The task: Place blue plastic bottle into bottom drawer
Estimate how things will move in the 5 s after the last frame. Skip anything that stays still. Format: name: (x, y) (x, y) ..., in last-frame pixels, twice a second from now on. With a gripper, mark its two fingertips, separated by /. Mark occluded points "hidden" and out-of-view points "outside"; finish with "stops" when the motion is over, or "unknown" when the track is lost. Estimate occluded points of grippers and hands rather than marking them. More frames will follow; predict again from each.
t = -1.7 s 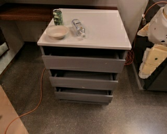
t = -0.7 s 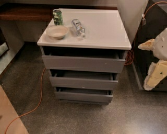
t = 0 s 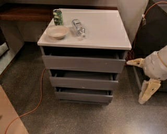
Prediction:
robot gripper with yellow fingers: (127, 63)/(141, 102) (121, 69)/(136, 107) (118, 73)/(133, 109) (116, 77)/(129, 111) (110, 81)/(121, 111) (104, 82)/(114, 108) (101, 84)/(110, 108) (99, 86)/(106, 110) (97, 87)/(104, 110) (97, 88)/(103, 110) (96, 89)/(102, 111)

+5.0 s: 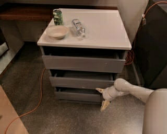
gray bottom drawer: (84, 93) (84, 93) (84, 93) (84, 93) (84, 93) (84, 93) (84, 93) (84, 93) (84, 93) (83, 95) (83, 97)
robot gripper with yellow fingers: (96, 89)/(102, 111) (95, 91)/(101, 111) (95, 92)/(100, 111) (94, 92)/(99, 111) (94, 91)/(98, 109) (94, 90)/(97, 108) (95, 90)/(97, 107) (95, 90)/(97, 106) (95, 93)/(96, 103) (95, 96)/(95, 102) (96, 100)/(96, 106)

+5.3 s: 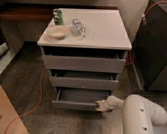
gray bottom drawer: (83, 98) (83, 99) (83, 99) (83, 100) (83, 100) (83, 101) (83, 101) (83, 101) (83, 101) (83, 103) (83, 104)
robot gripper with yellow fingers: (96, 102)/(96, 109) (96, 104)/(96, 110) (96, 104)/(96, 111) (96, 105)/(96, 112) (96, 106)/(96, 113) (96, 107)/(96, 113) (96, 107)/(96, 114) (96, 107)/(96, 114) (96, 108)/(96, 114) (95, 108)/(97, 121) (95, 109)/(99, 128)

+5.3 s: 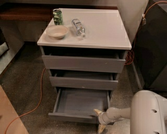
gray bottom drawer: (82, 105) (82, 105) (82, 105) (82, 105) (82, 105) (82, 105) (82, 105) (82, 106) (82, 107) (82, 109) (82, 111)
robot gripper with yellow fingers: (94, 110)/(99, 133) (94, 108)/(98, 129) (94, 109)/(95, 121) (93, 110)/(94, 115) (93, 110)/(93, 112) (92, 110)/(92, 113) (91, 112)/(92, 114) (91, 113)/(91, 115) (90, 115)/(91, 118) (90, 119)/(91, 122) (91, 122)/(91, 125)

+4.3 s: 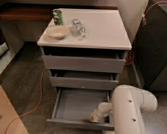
robot gripper with yellow fingers: (90, 118)/(91, 121) (90, 121)/(91, 124) (90, 121)/(91, 124) (90, 120)/(91, 123) (88, 114)/(95, 127) (85, 107)/(99, 133) (84, 106)/(101, 133) (83, 106)/(101, 133) (85, 100)/(102, 129) (86, 91)/(102, 121) (85, 81)/(101, 112)

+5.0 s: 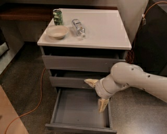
robot gripper with yellow fingers: (85, 81)/(101, 112) (84, 78)/(99, 110) (83, 75)/(97, 108) (84, 69)/(95, 104) (86, 59)/(93, 94) (90, 50)/(91, 84) (95, 44)/(90, 76) (95, 44)/(90, 75) (94, 40)/(88, 67) (93, 35)/(84, 57) (92, 30)/(80, 49)

